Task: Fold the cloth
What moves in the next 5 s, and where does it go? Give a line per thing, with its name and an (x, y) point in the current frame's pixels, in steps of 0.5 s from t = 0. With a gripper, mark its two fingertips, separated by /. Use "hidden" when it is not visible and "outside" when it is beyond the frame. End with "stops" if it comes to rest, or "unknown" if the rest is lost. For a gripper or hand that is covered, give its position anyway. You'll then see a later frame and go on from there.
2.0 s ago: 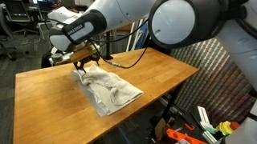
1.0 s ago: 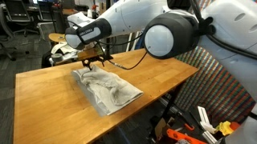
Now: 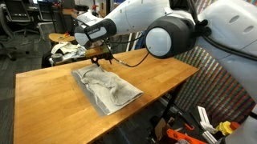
gripper: (111, 63)/(100, 66) (113, 62)/(102, 64) (113, 60)/(102, 62) (106, 50)/(93, 51) (92, 54)/(76, 57) (82, 74)/(65, 85) (85, 75)/(74, 89) (88, 72)/(76, 82) (90, 72)/(79, 79) (88, 77)/(84, 80) (86, 75)/(85, 76)

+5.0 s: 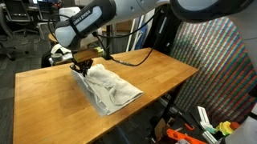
gripper: (86, 75)/(85, 76) (82, 64)/(80, 65) (81, 64)/(79, 64) (82, 64)/(81, 64) (85, 64)/(77, 64) (85, 63)/(70, 68) (84, 67)/(71, 73) (91, 65)/(78, 69) (97, 64)/(86, 69) (103, 64)/(91, 68) (109, 62)/(98, 66)

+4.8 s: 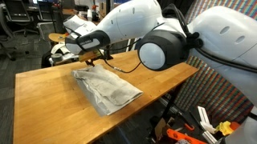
gripper: (107, 63)/(96, 67) (111, 62)/(101, 66) (112, 60)/(102, 64) (114, 59)/(104, 61) (110, 56)/(99, 58) (95, 53)/(82, 55) (83, 66)/(68, 71) (84, 73)/(71, 80) (83, 73)/(76, 77) (84, 72)/(82, 73) (82, 69)/(80, 70)

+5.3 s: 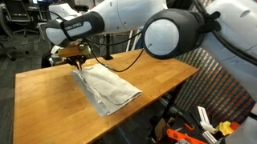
gripper: (82, 68)/(79, 69) (83, 68)/(74, 70) (89, 67)/(75, 72) (103, 76)/(92, 81) (117, 80)/(107, 87) (125, 85)/(116, 94) (126, 88)/(116, 100) (109, 83)/(94, 94) (114, 89)/(100, 101) (116, 94)/(104, 105) (118, 98)/(110, 106)

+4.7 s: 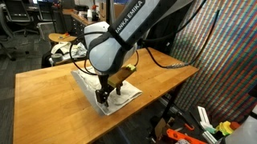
gripper: (118, 95)/(107, 105) (116, 100)/(111, 105) (112, 100)/(111, 101) (112, 100)/(112, 101) (116, 97)/(113, 101) (126, 87)/(119, 96) (130, 86)/(123, 95) (127, 86)/(120, 96) (119, 92)/(108, 104) (118, 93)/(106, 104) (119, 96)/(108, 106)

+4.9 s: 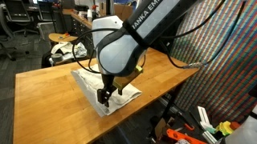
gripper: (120, 95)/(108, 106) (117, 99)/(111, 105) (115, 100)/(114, 101) (114, 97)/(113, 98) (111, 96)/(111, 96) (110, 101)/(109, 101) (108, 99)/(102, 105) (105, 78)/(92, 87) (99, 63)/(85, 70) (99, 64)/(87, 71) (101, 67)/(96, 71)

